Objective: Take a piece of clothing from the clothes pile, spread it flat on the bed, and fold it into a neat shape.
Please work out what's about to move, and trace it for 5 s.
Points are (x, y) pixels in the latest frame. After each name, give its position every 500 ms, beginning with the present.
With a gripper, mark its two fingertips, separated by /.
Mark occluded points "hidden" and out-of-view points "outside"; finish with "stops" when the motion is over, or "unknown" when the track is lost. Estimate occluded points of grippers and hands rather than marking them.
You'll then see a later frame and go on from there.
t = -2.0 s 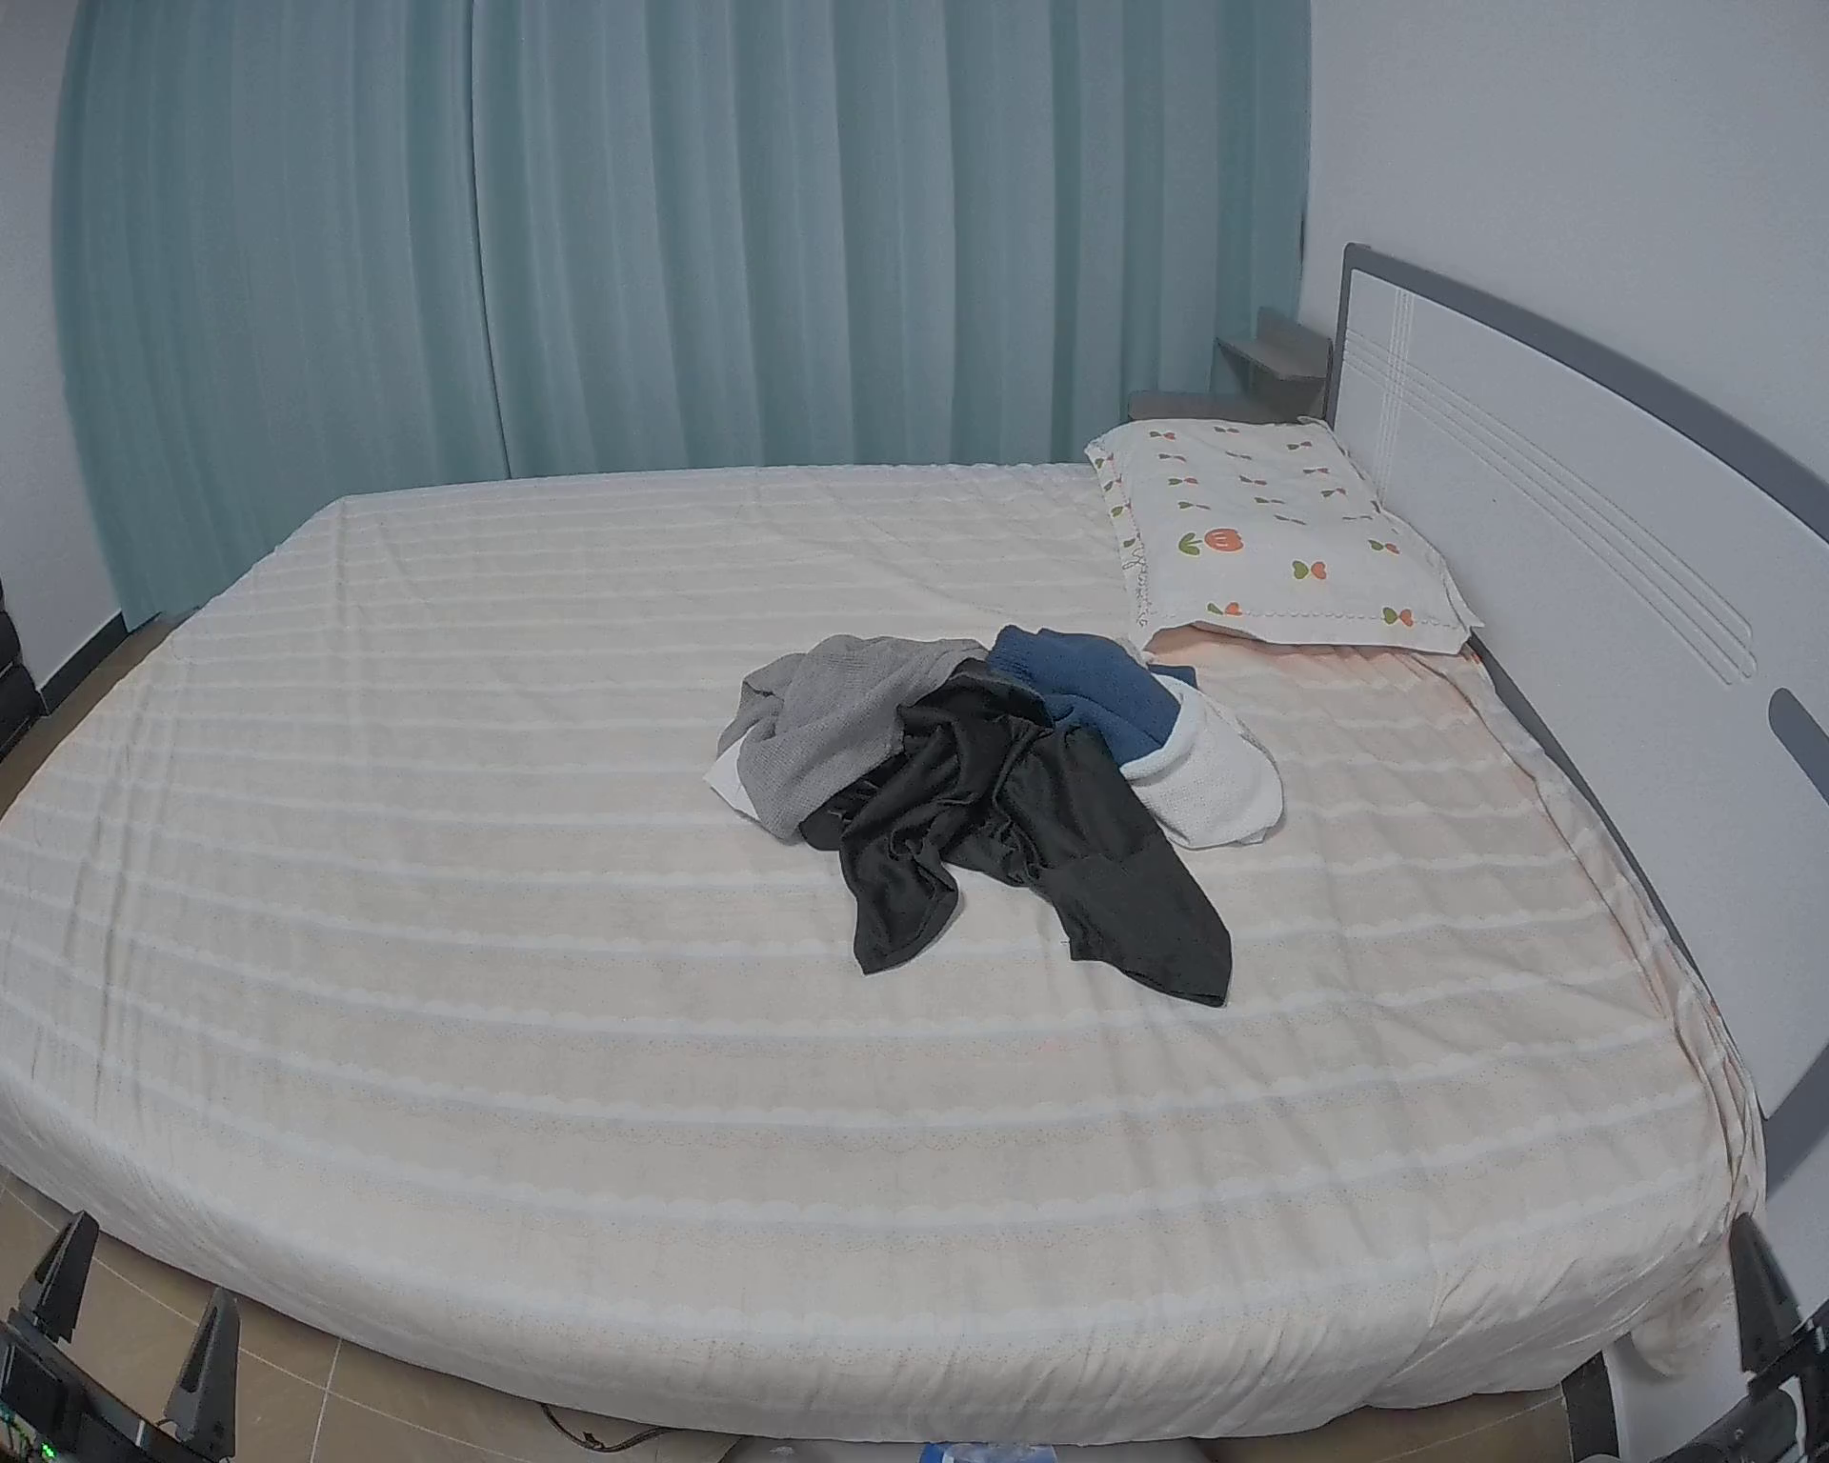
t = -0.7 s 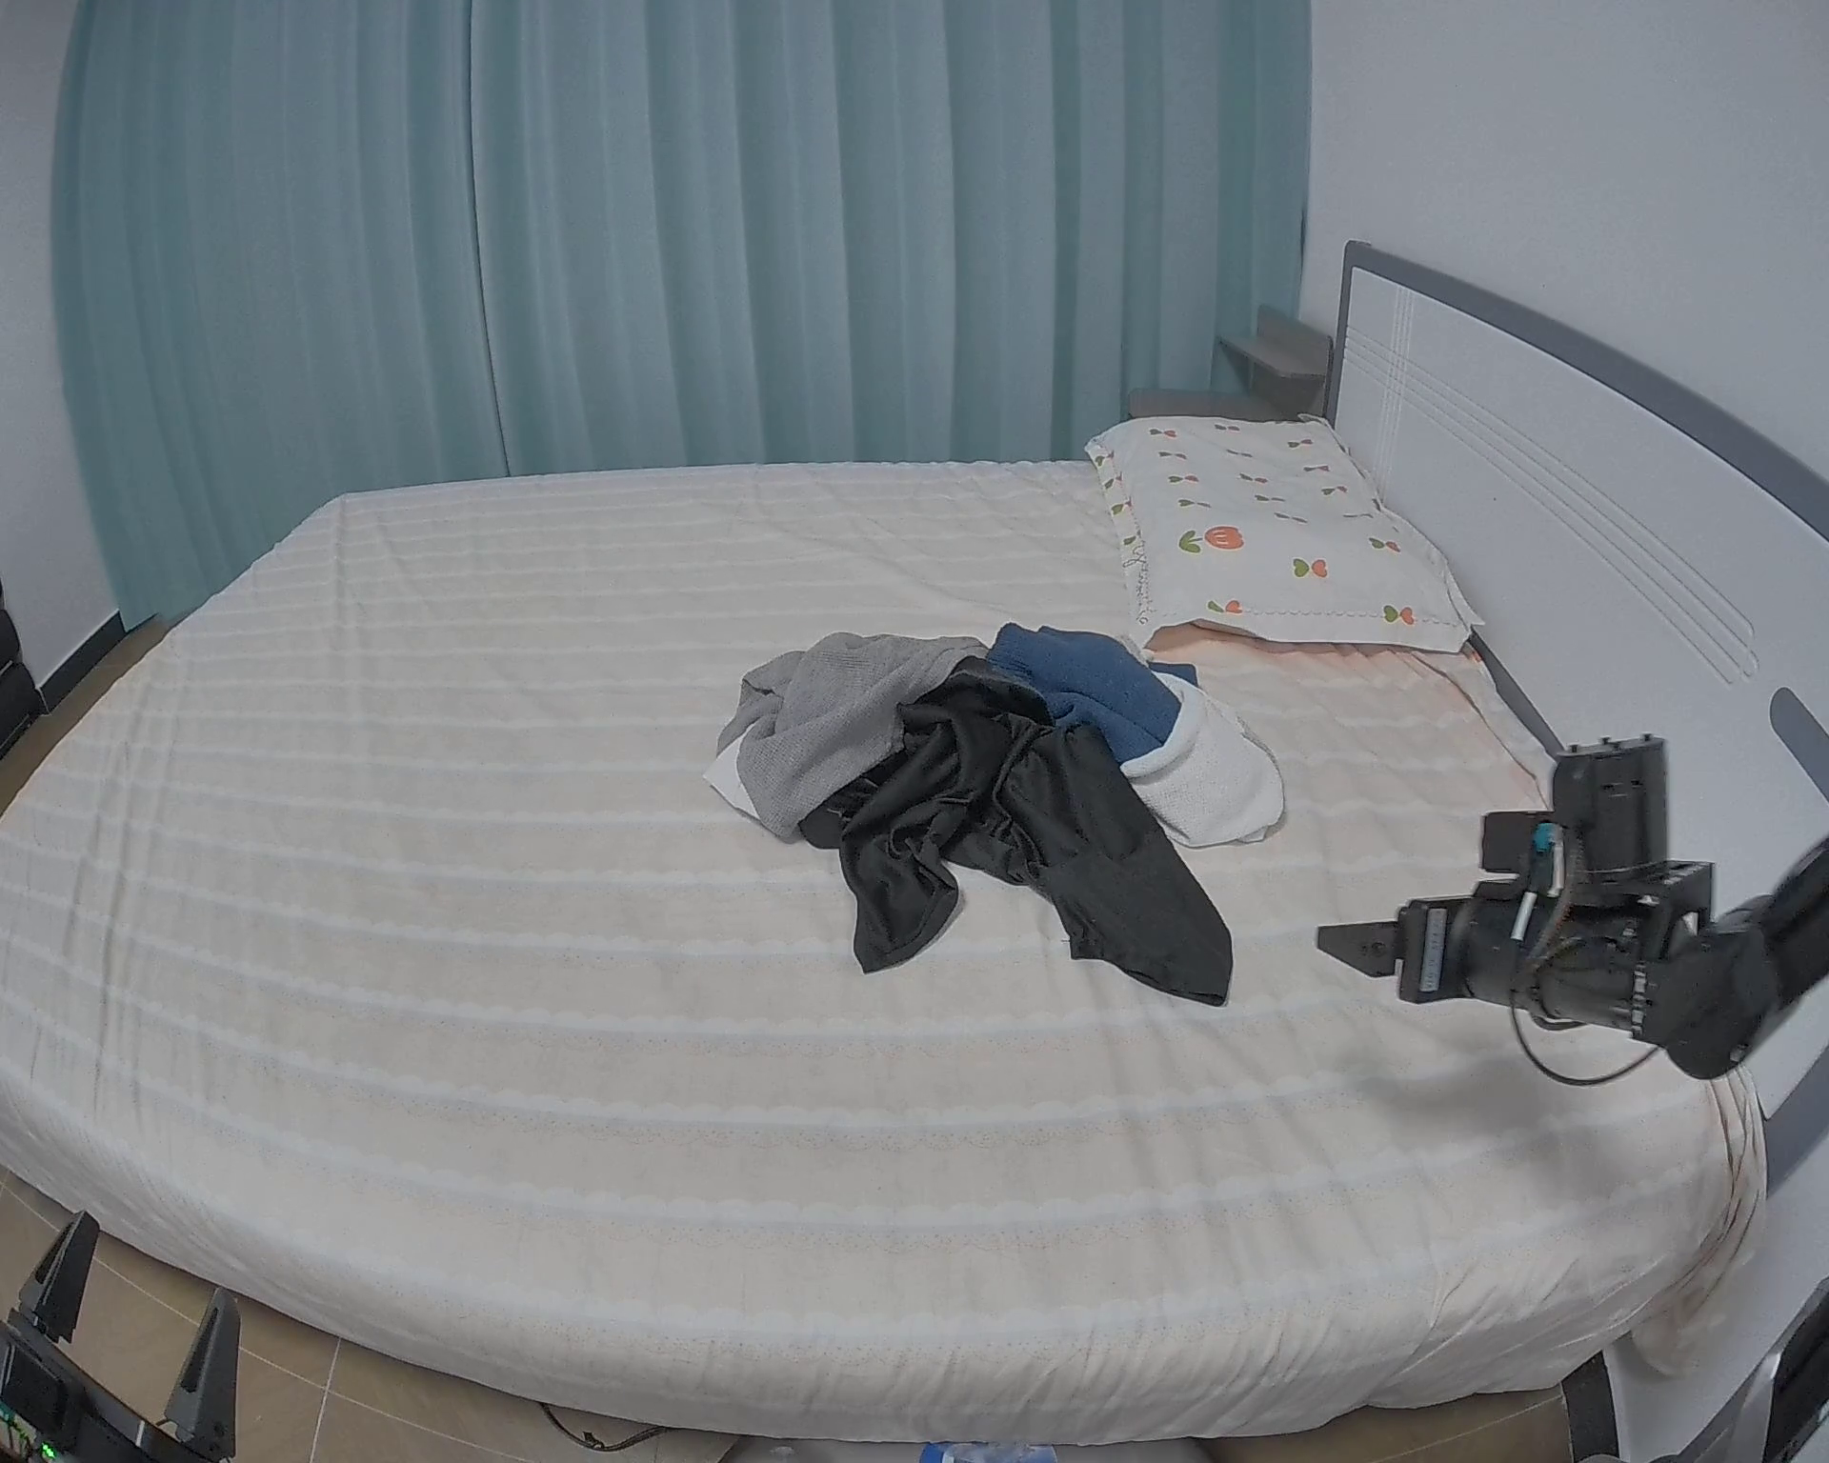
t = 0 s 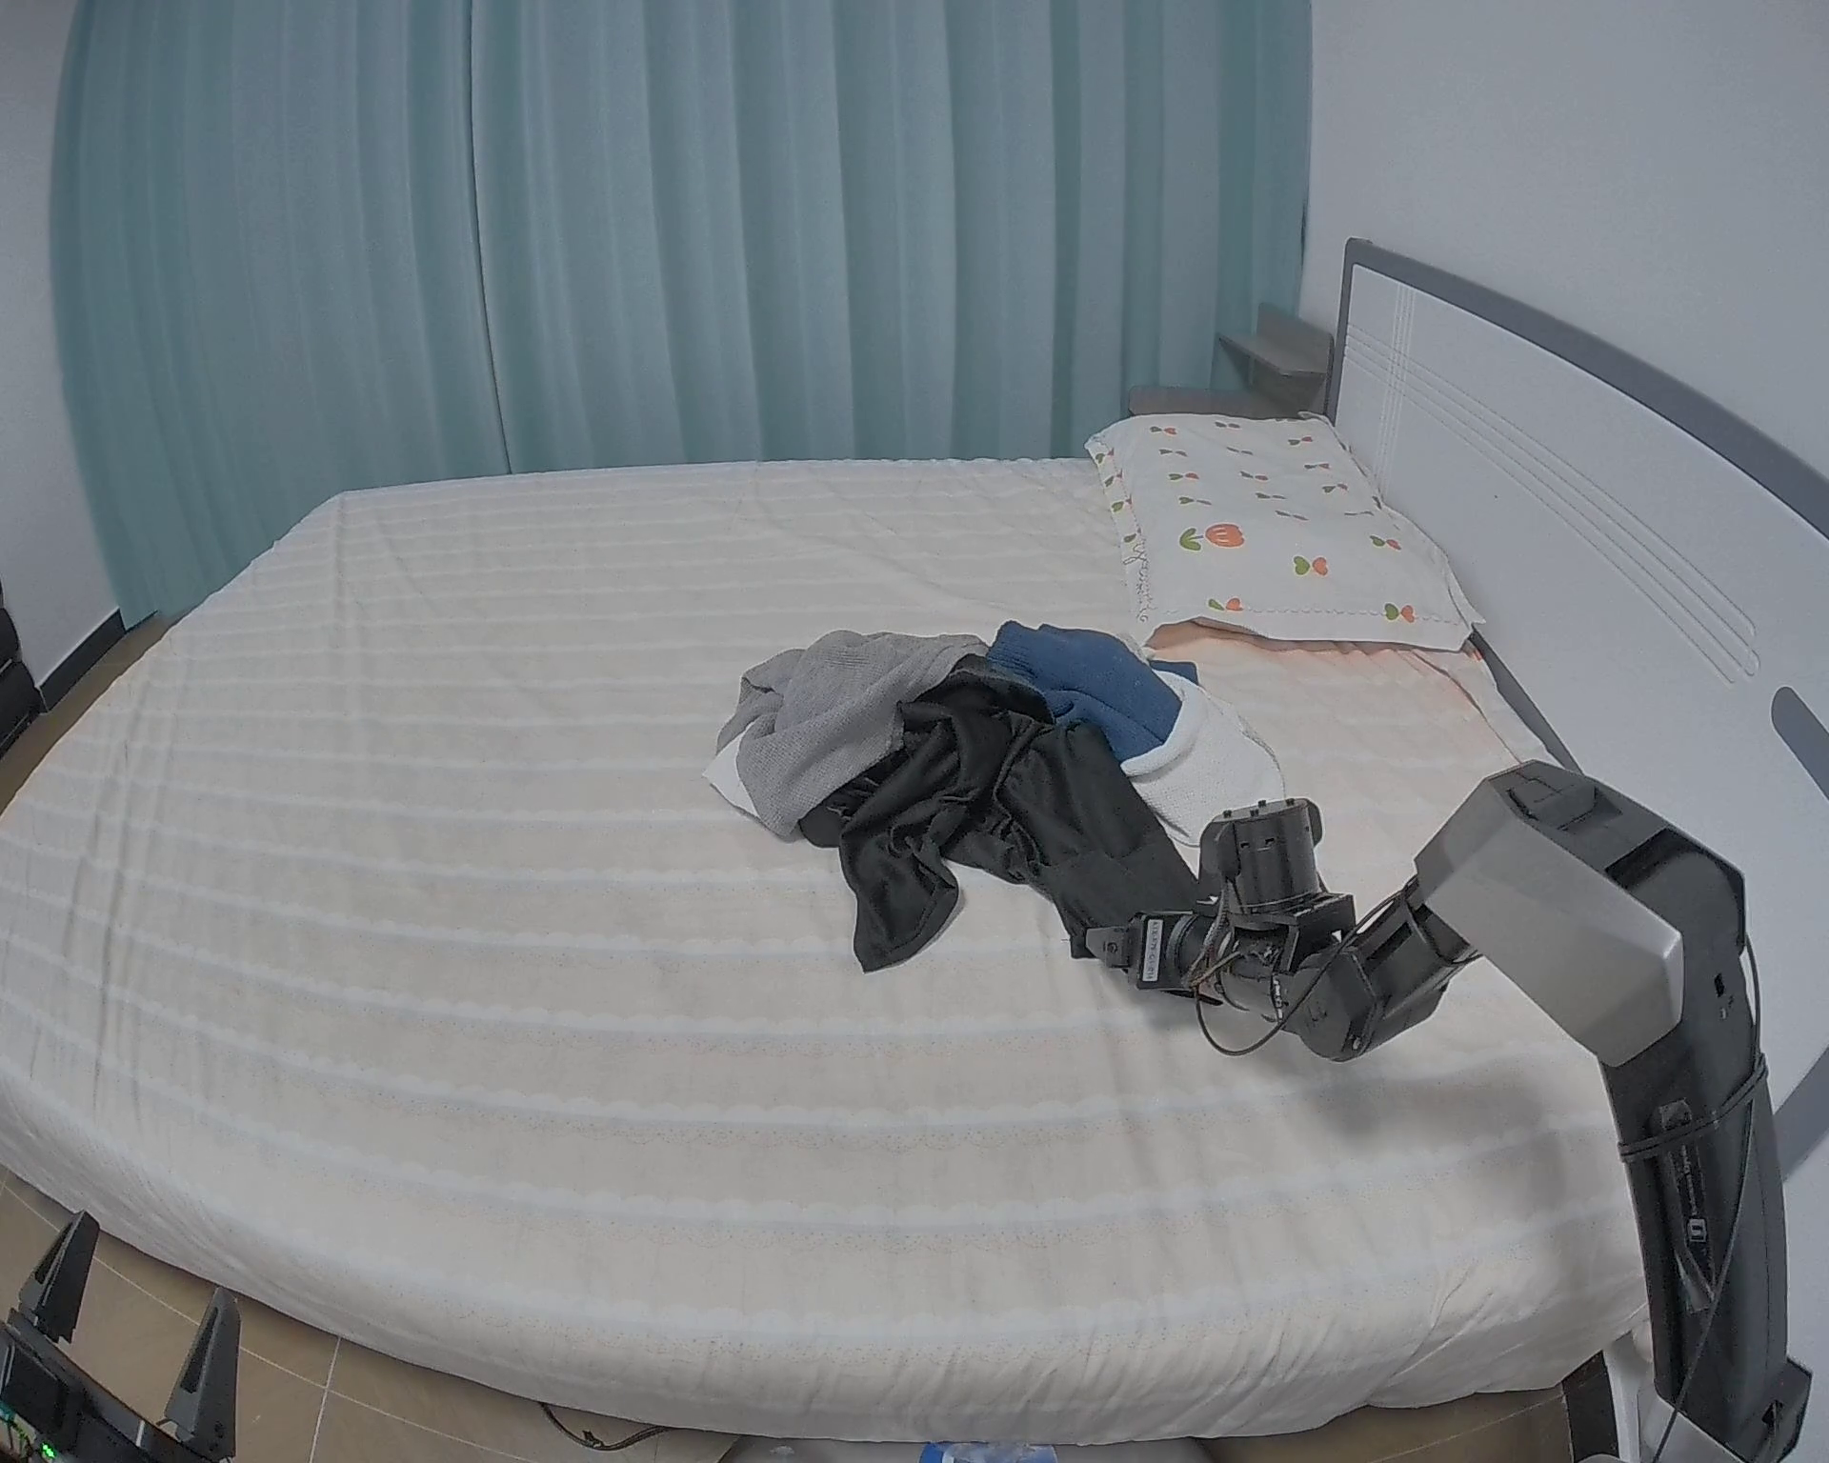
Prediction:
black T-shirt: (1034, 849) (1034, 849) (1031, 847) (1032, 849) (1052, 866) (1077, 877) (1092, 876) (1106, 875) (1122, 874) (1142, 872) (1138, 859)
robot's left gripper: (95, 1220)/(225, 1295) (95, 1220)/(225, 1295) (95, 1220)/(225, 1295) (96, 1219)/(227, 1297) (40, 1155)/(150, 1226) (200, 1088)/(330, 1170) (474, 1054)/(617, 1118) (731, 1015)/(879, 1049) (806, 987)/(947, 1005) (826, 1005)/(958, 1012) (839, 1033)/(971, 1048)
robot's right gripper: (1101, 920)/(1211, 922) (1143, 934)/(1150, 934) (1161, 928)/(1169, 930) (1192, 881)/(1199, 883) (1237, 787)/(1244, 790) (1263, 767)/(1270, 770) (1298, 765)/(1304, 768) (1298, 710)/(1305, 714) (1286, 625)/(1291, 629) (1324, 587)/(1328, 592) (1291, 513)/(1296, 520)

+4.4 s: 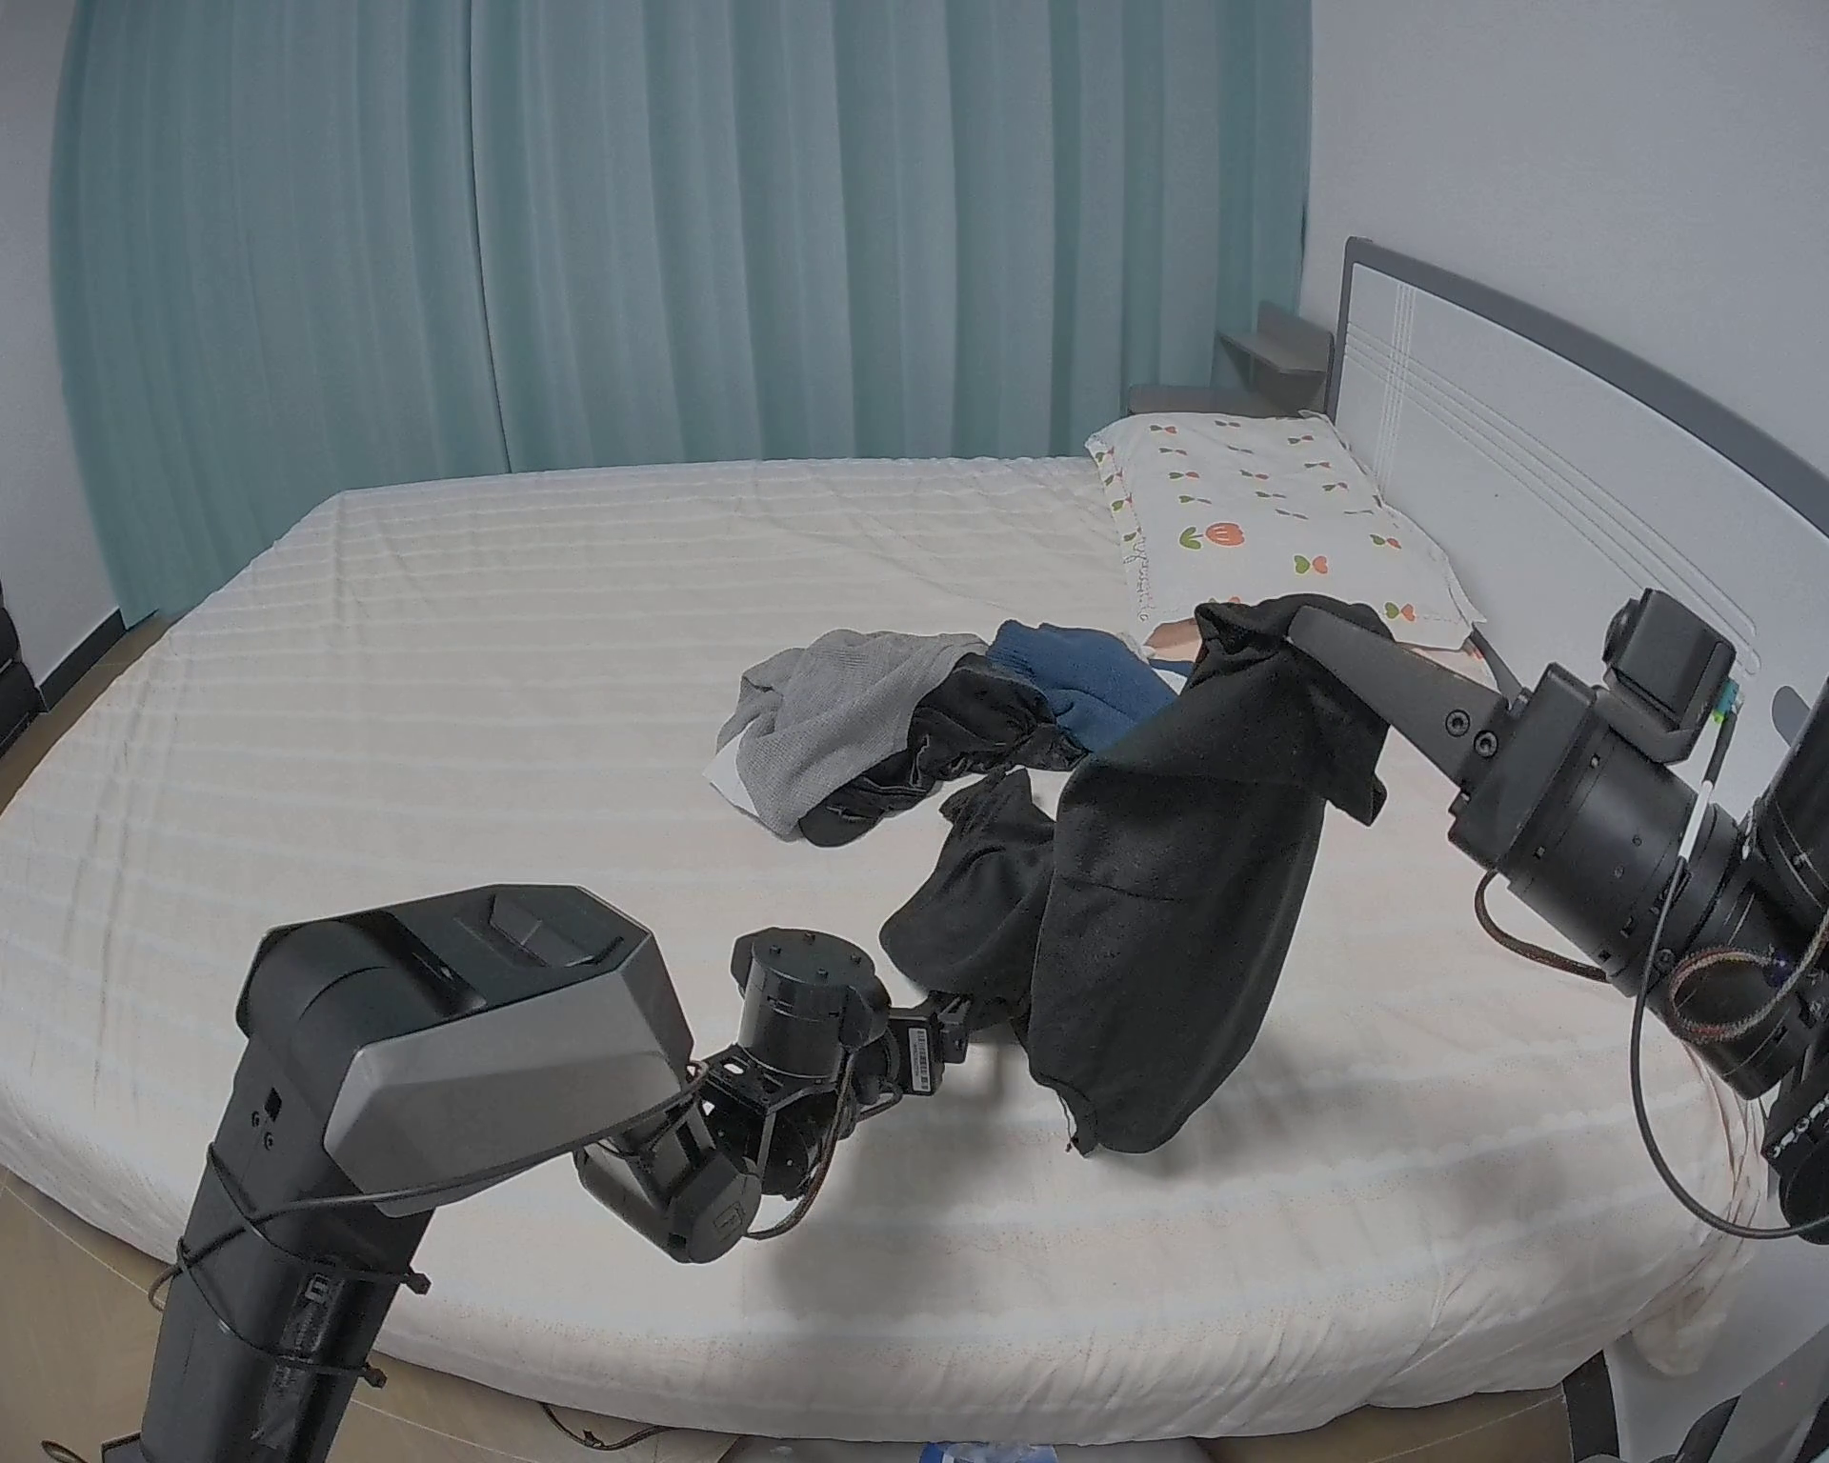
black T-shirt: (1143, 874) (1139, 861) (1134, 848) (1113, 872) (1079, 907) (1053, 909) (1012, 961) (980, 1002) (978, 995) (996, 994) (1029, 998)
robot's left gripper: (826, 993)/(959, 999) (831, 1042)/(963, 1057) (874, 990)/(999, 998) (879, 986)/(887, 985) (760, 829)/(768, 825) (754, 902)/(761, 896) (771, 1014)/(778, 1008) (759, 1045)/(766, 1040) (755, 1023)/(762, 1018) (734, 1006)/(741, 1001) (727, 999)/(734, 994)
robot's right gripper: (1322, 597)/(1327, 602) (1295, 539)/(1300, 544) (1270, 497)/(1275, 503) (1277, 564)/(1283, 569) (1242, 511)/(1249, 517) (1213, 751)/(1219, 756) (1152, 896)/(1158, 900) (1157, 901)/(1163, 904) (1156, 914)/(1162, 918) (1163, 908)/(1169, 912) (1187, 877)/(1195, 880)

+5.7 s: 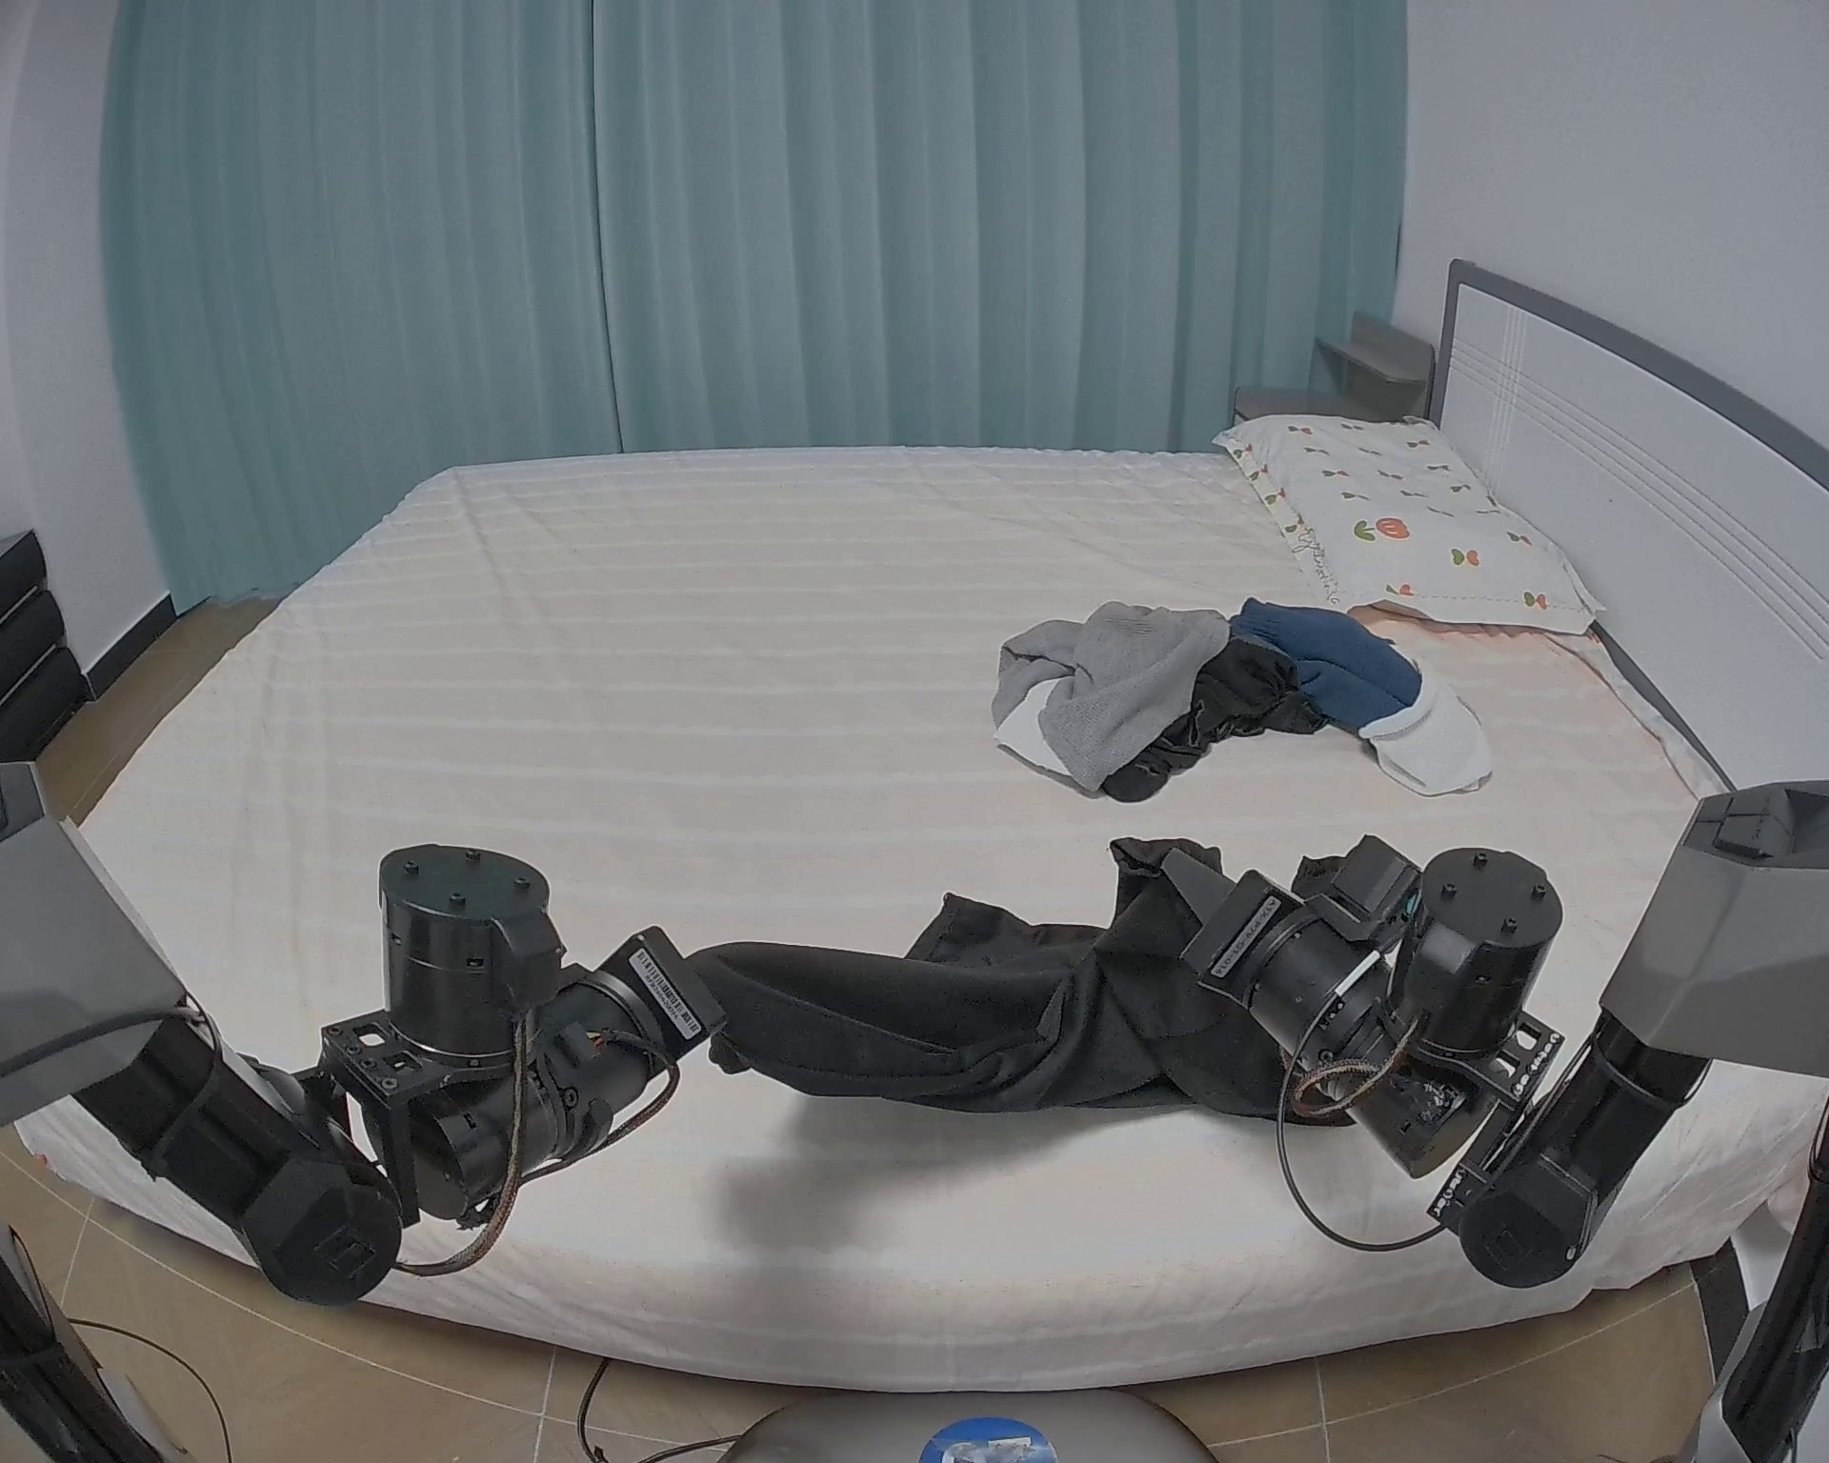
black T-shirt: (1049, 1000) (1053, 1002) (1056, 1003) (1062, 1007) (1069, 1014) (1049, 1009) (1072, 872) (1027, 717) (1017, 886) (1002, 991) (1001, 1063)
robot's left gripper: (707, 980)/(714, 975) (706, 984)/(713, 979) (706, 987)/(712, 982) (707, 985)/(714, 980) (732, 1003)/(739, 998) (688, 1005)/(696, 1000) (592, 817)/(600, 810) (568, 562)/(575, 554) (659, 682)/(665, 675) (721, 847)/(727, 842) (684, 949)/(776, 876)
robot's right gripper: (1182, 845)/(1189, 849) (1185, 843)/(1191, 847) (1185, 843)/(1191, 847) (1193, 842)/(1200, 846) (1230, 859)/(1236, 863) (1357, 857)/(1362, 860) (1534, 497)/(1538, 506) (1530, 219)/(1536, 229) (1322, 430)/(1328, 436) (1227, 669)/(1233, 673) (1163, 794)/(1258, 840)

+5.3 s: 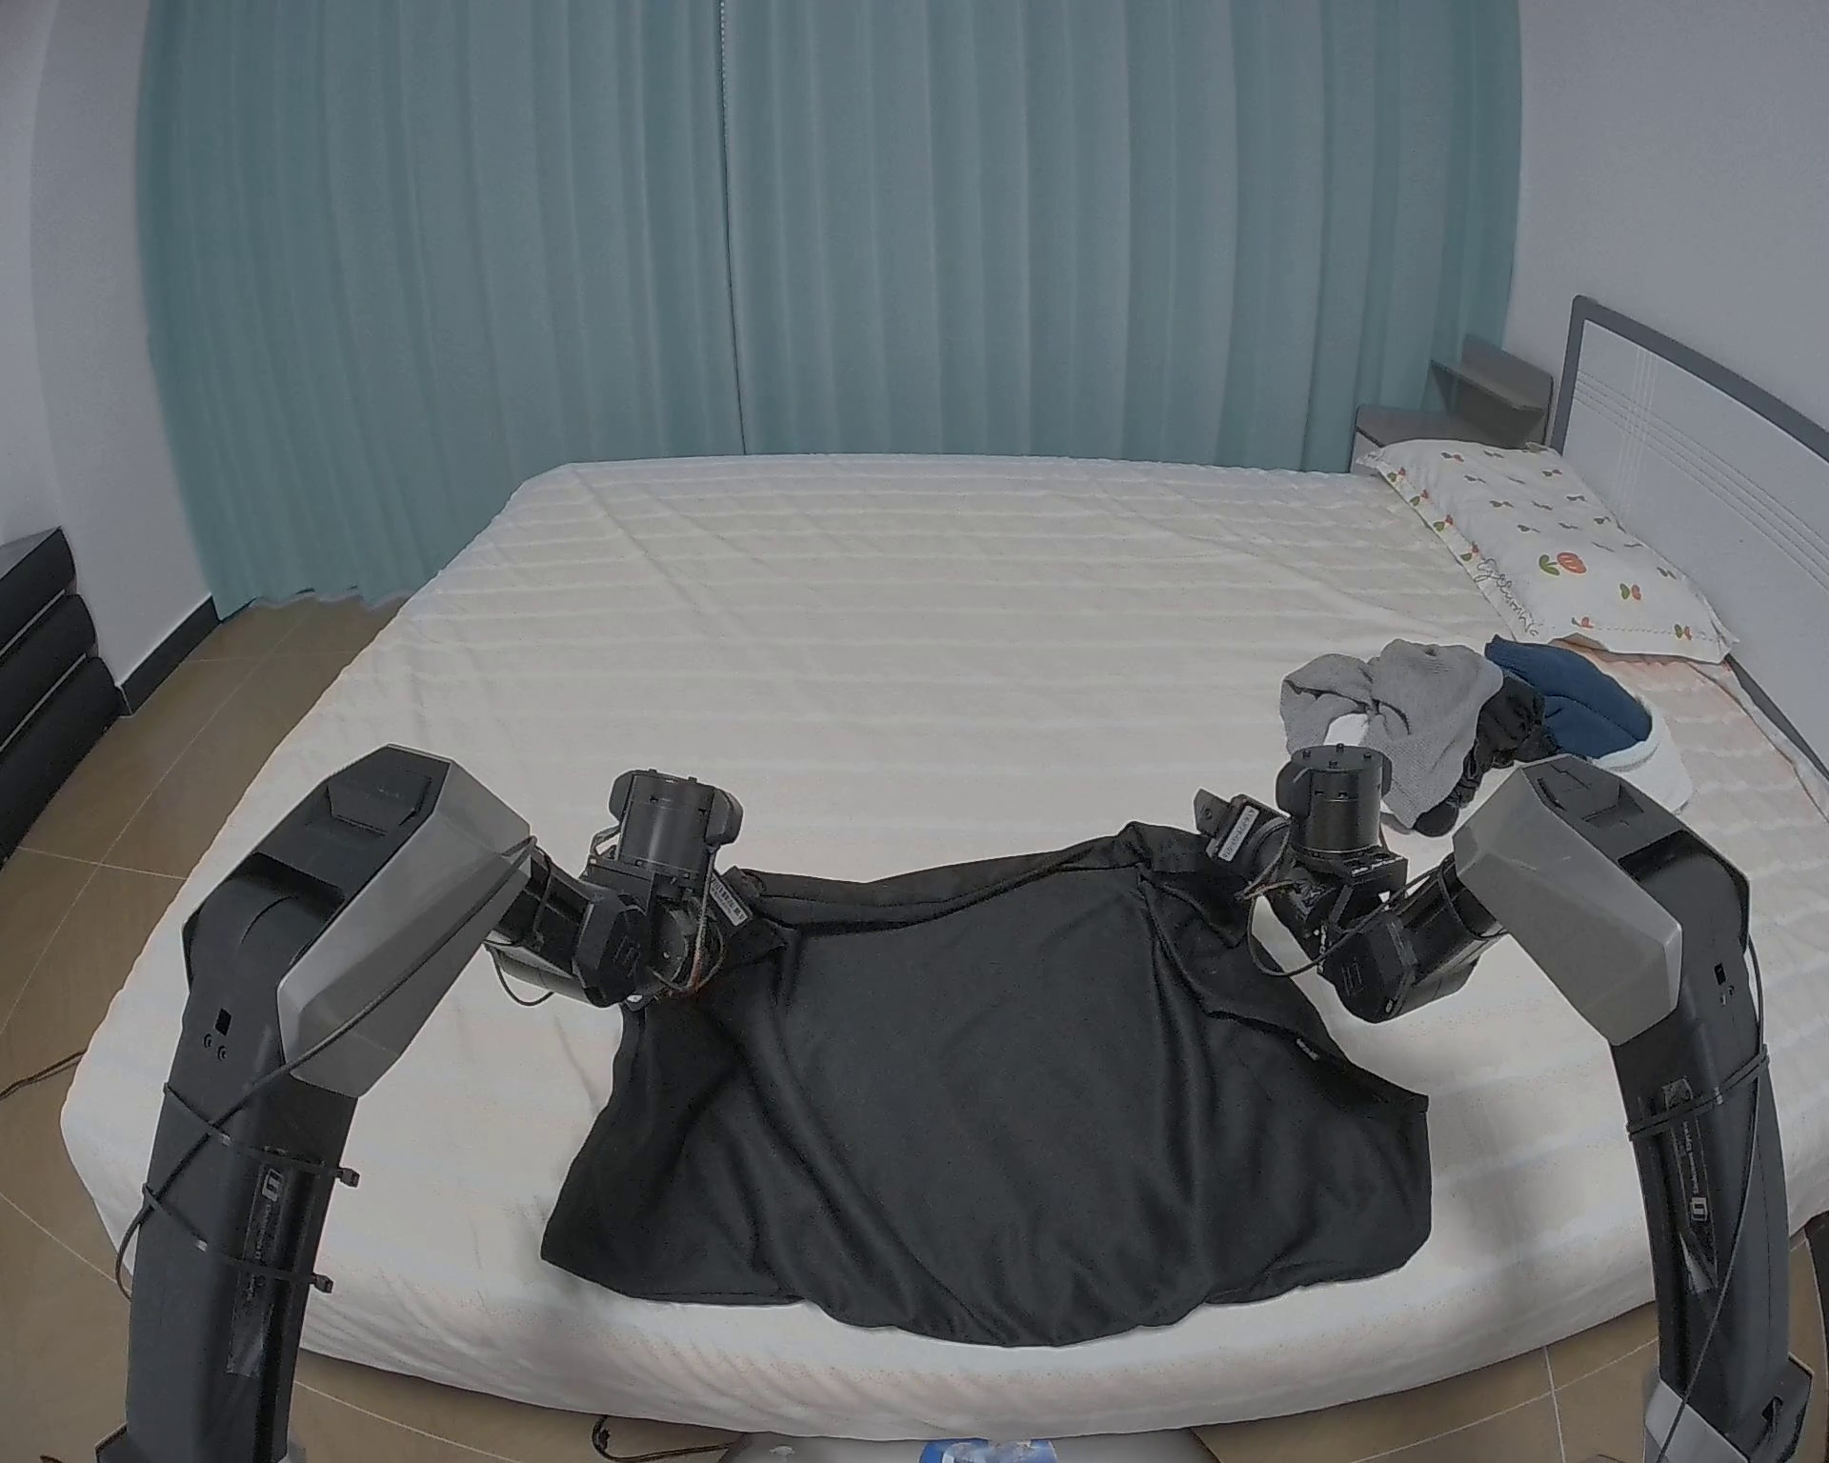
black T-shirt: (1000, 1106) (1000, 1106) (1000, 1106) (1000, 1106) (1002, 1101) (1007, 1091) (1009, 1091) (1009, 1092) (1005, 1056) (1000, 1019) (998, 1012)
robot's left gripper: (645, 970)/(736, 899) (629, 984)/(719, 901) (603, 972)/(670, 868) (591, 1007)/(656, 904) (583, 1025)/(648, 922) (583, 1029)/(648, 927) (583, 1031)/(648, 929) (579, 1041)/(644, 938) (576, 1049)/(647, 946) (560, 1138)/(646, 1044) (583, 1201)/(680, 1125)
robot's right gripper: (1210, 786)/(1302, 836) (1207, 847)/(1303, 892) (1153, 884)/(1259, 911) (1127, 885)/(1226, 904) (1209, 873)/(1214, 875) (1285, 811)/(1290, 814) (1267, 804)/(1349, 850) (1324, 834)/(1403, 886) (1355, 934)/(1422, 1006) (1364, 973)/(1421, 1053) (1361, 986)/(1419, 1064)

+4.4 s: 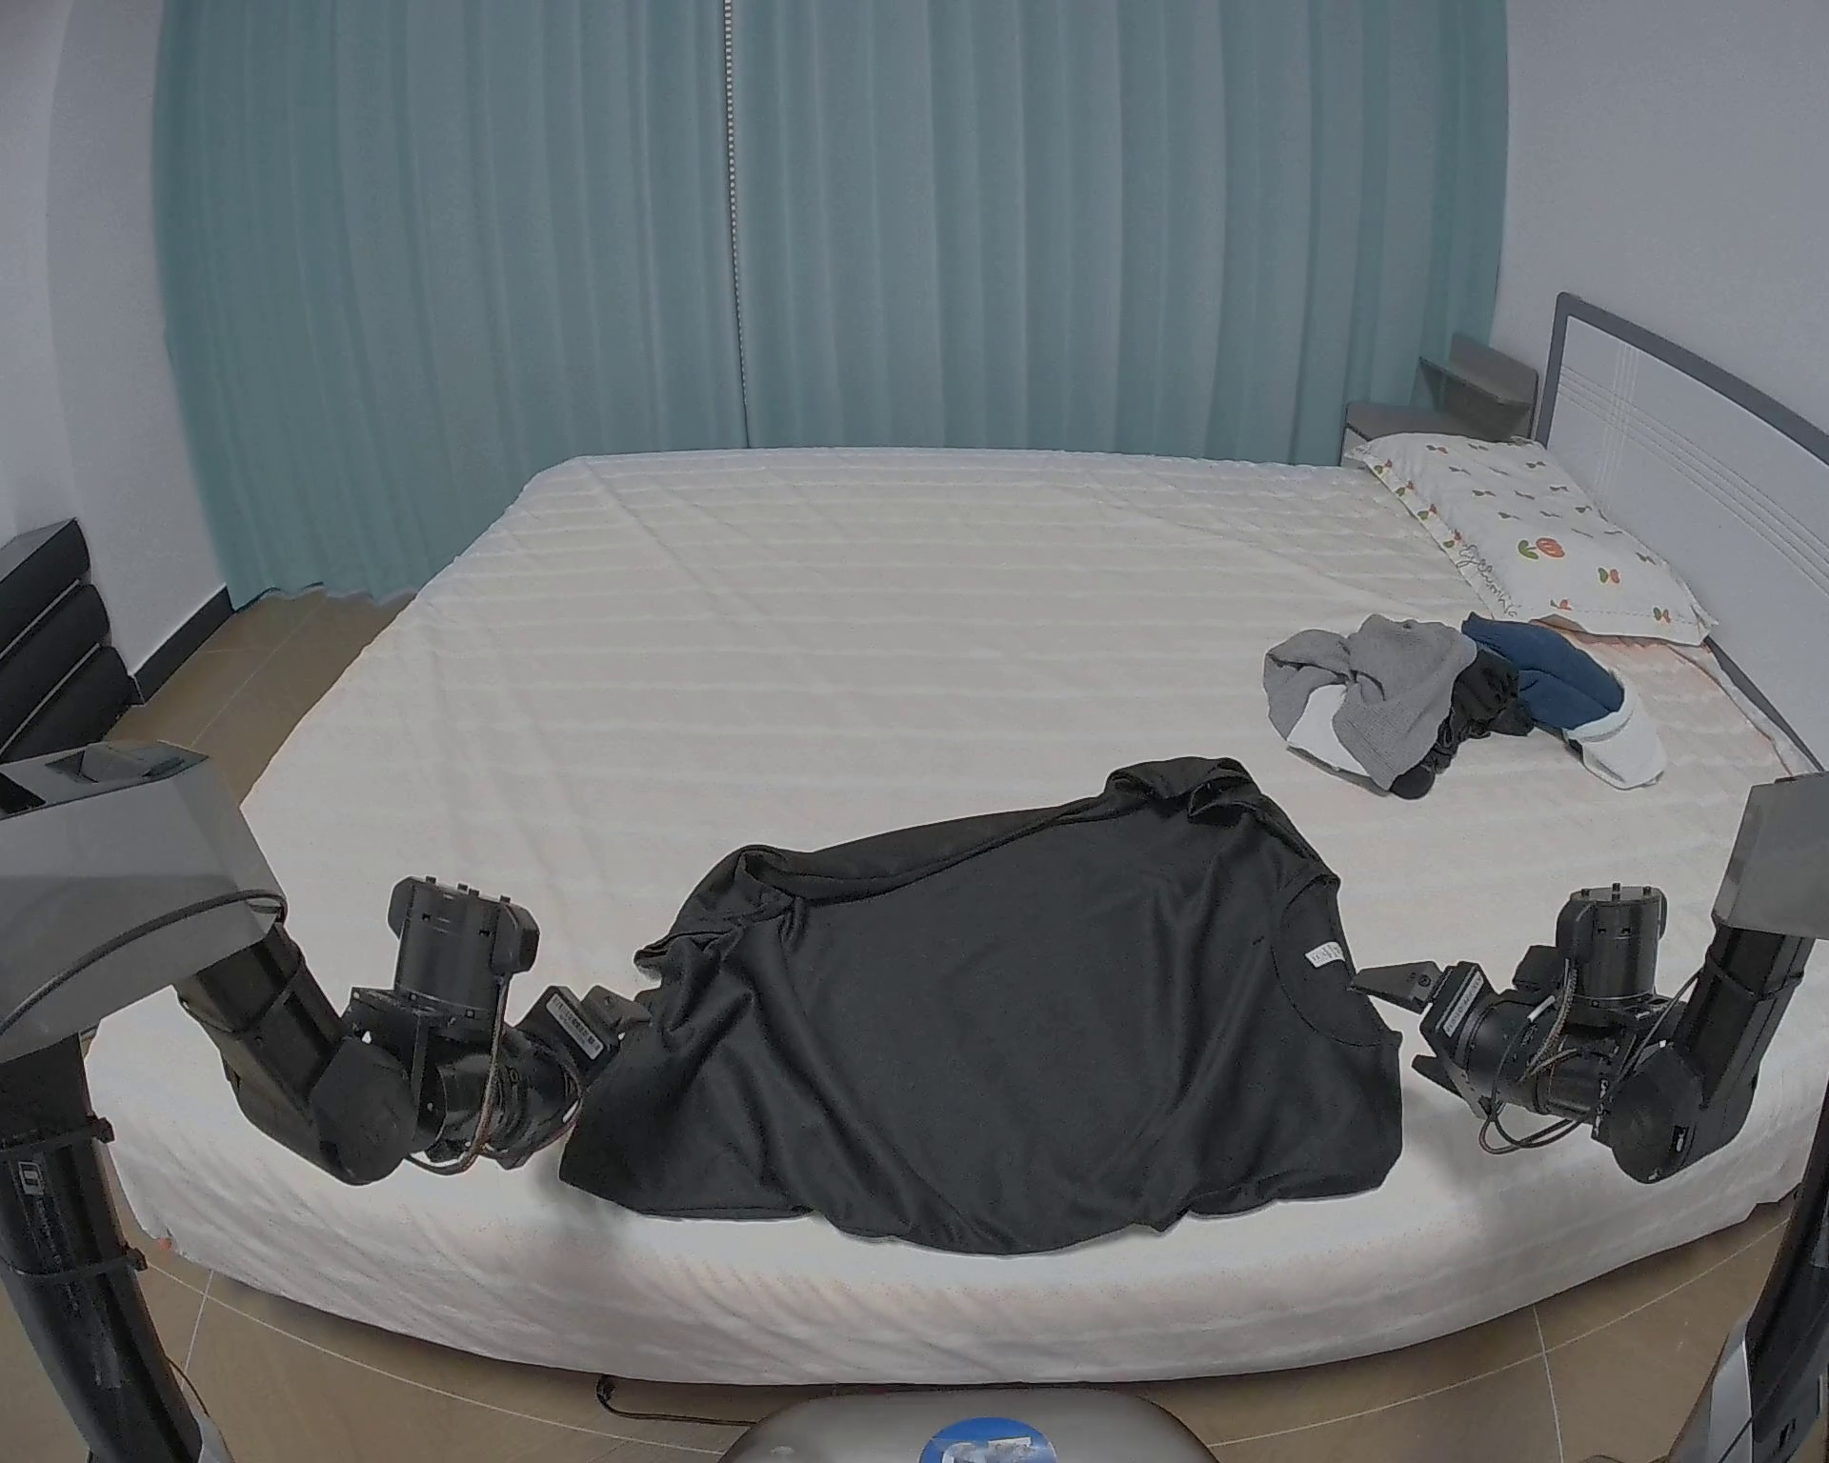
black T-shirt: (1000, 1020) (998, 1013) (997, 1009) (1003, 1004) (1006, 997) (1007, 976) (1009, 946) stops
robot's left gripper: (560, 1117)/(643, 1021) (581, 1193)/(678, 1115) (588, 1177)/(669, 1113) (592, 1095)/(597, 1090) (562, 1044)/(566, 1039) (556, 1033)/(561, 1028) (537, 1004)/(541, 998) (538, 1018)/(541, 1012) (540, 1032)/(544, 1026) (538, 1046)/(542, 1041) (537, 1052)/(541, 1046)
robot's right gripper: (1365, 968)/(1422, 1048) (1364, 983)/(1421, 1062) (1350, 998)/(1412, 1072) (1340, 1021)/(1411, 1086) (1323, 1046)/(1387, 1097) (1353, 1018)/(1357, 1022) (1336, 883)/(1340, 887) (1282, 854)/(1287, 858) (1265, 853)/(1338, 903) (1282, 953)/(1359, 998) (1239, 990)/(1309, 1022)

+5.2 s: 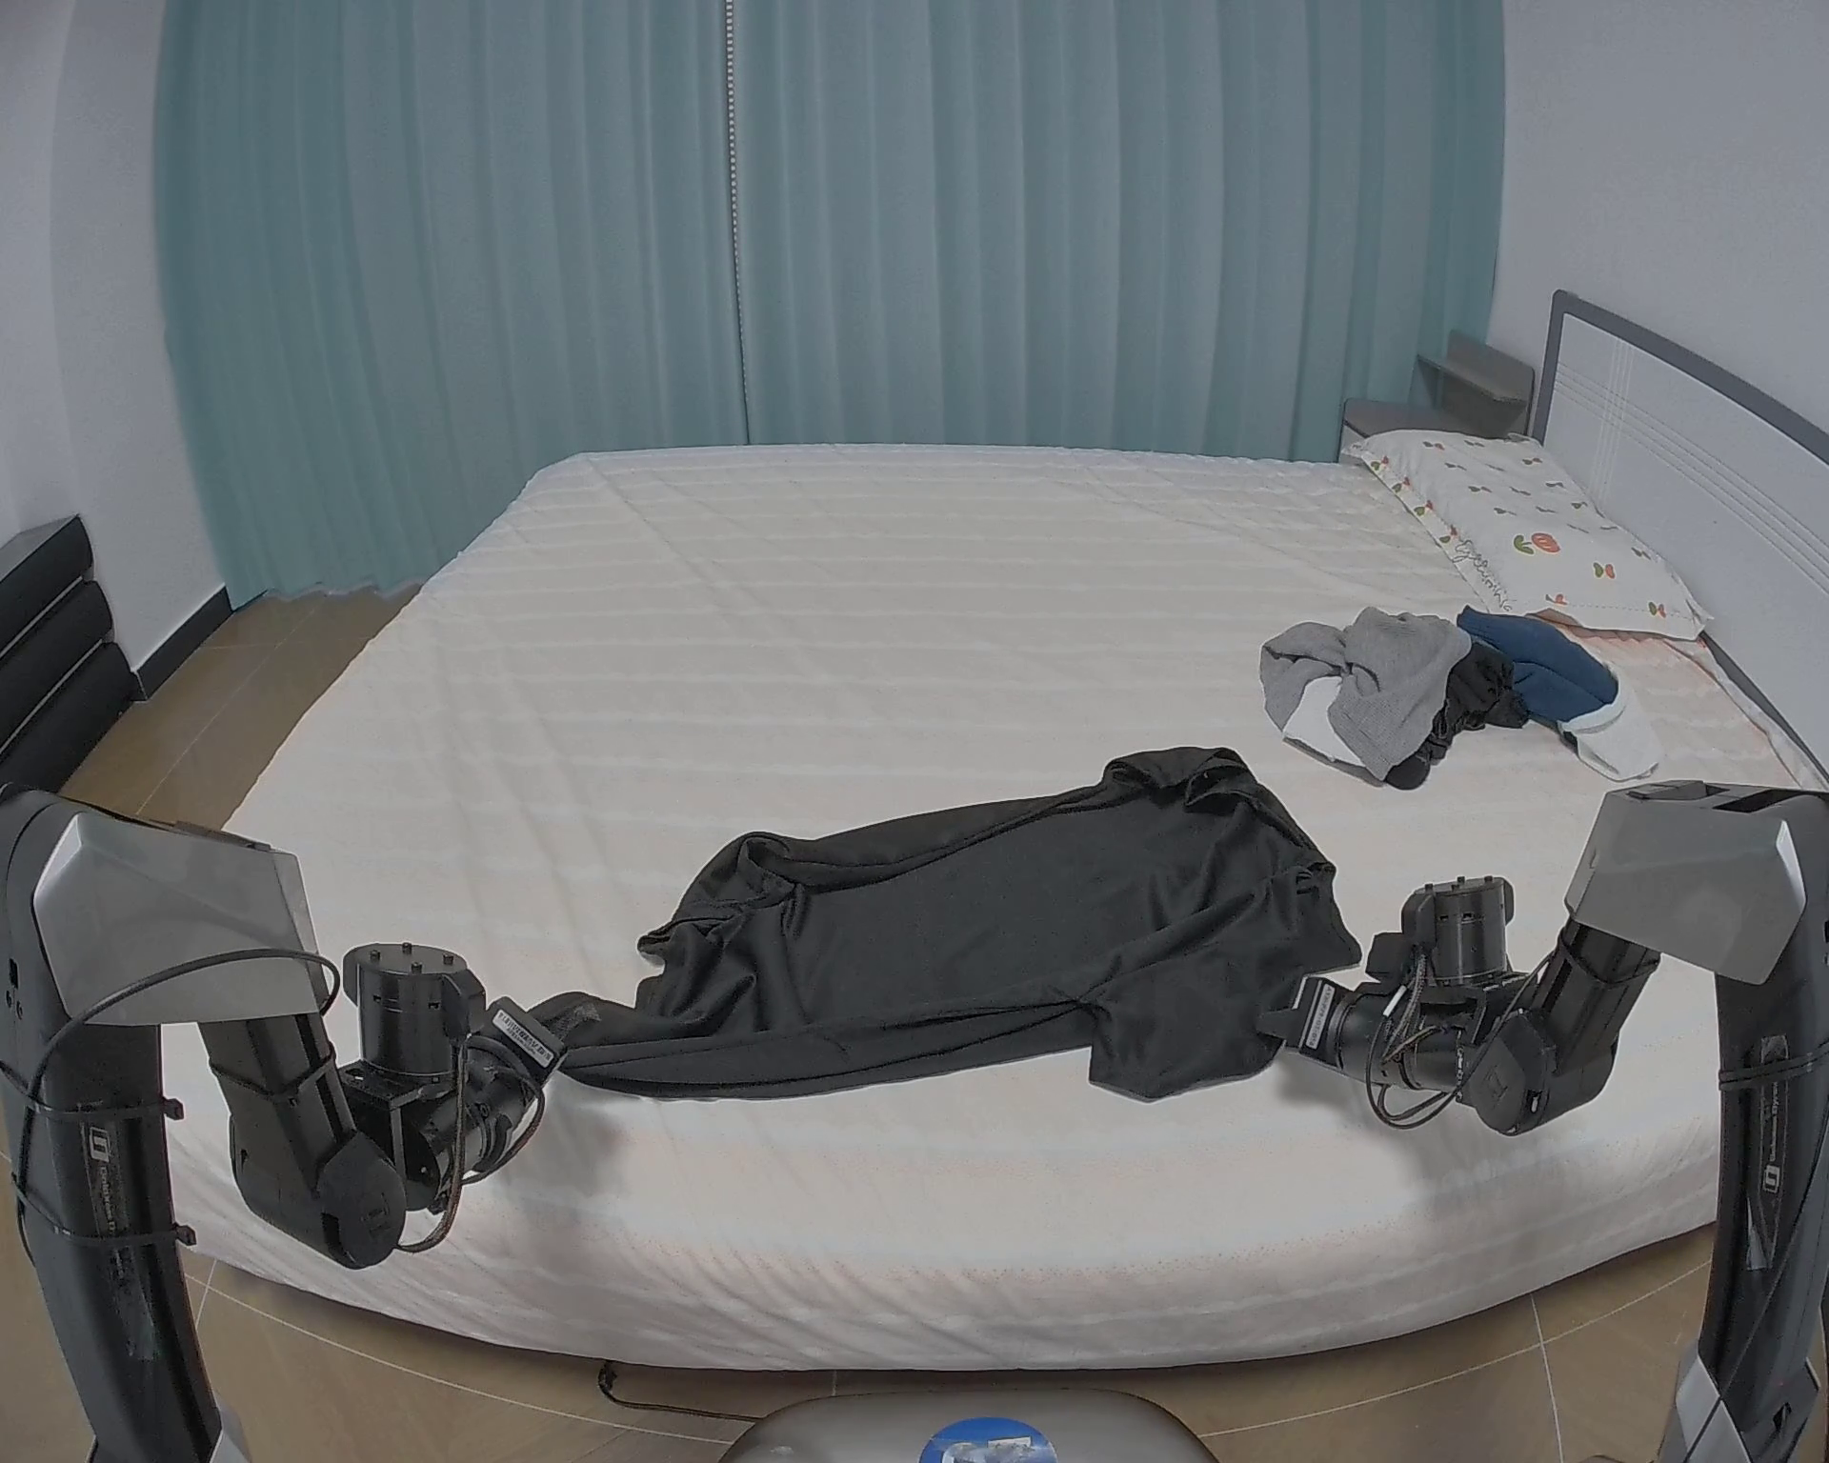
black T-shirt: (1003, 940) (1011, 977) (1020, 1014) (1023, 1036) (1023, 1049) (1023, 1057) (1023, 1062) (1039, 1072) (1059, 1084) (1063, 1102) (1033, 1106)
robot's left gripper: (537, 1052)/(540, 1046) (537, 1078)/(541, 1073) (551, 1161)/(557, 1158) (552, 1211)/(558, 1209) (545, 1244)/(552, 1243) (502, 1261)/(618, 1229) (505, 1219)/(622, 1174) (513, 1195)/(622, 1136) (539, 1188)/(644, 1119) (582, 1200)/(686, 1125) (597, 1191)/(701, 1114)
robot's right gripper: (1267, 1008)/(1281, 1014) (1362, 1047)/(1366, 1049) (1445, 1110)/(1449, 1112) (1466, 1159)/(1470, 1160) (1470, 1194)/(1475, 1195) (1436, 1179)/(1476, 1186) (1391, 1096)/(1465, 1139) (1352, 1039)/(1411, 1107) (1344, 1037)/(1404, 1105) (1341, 1042)/(1401, 1110) (1330, 1043)/(1388, 1115)

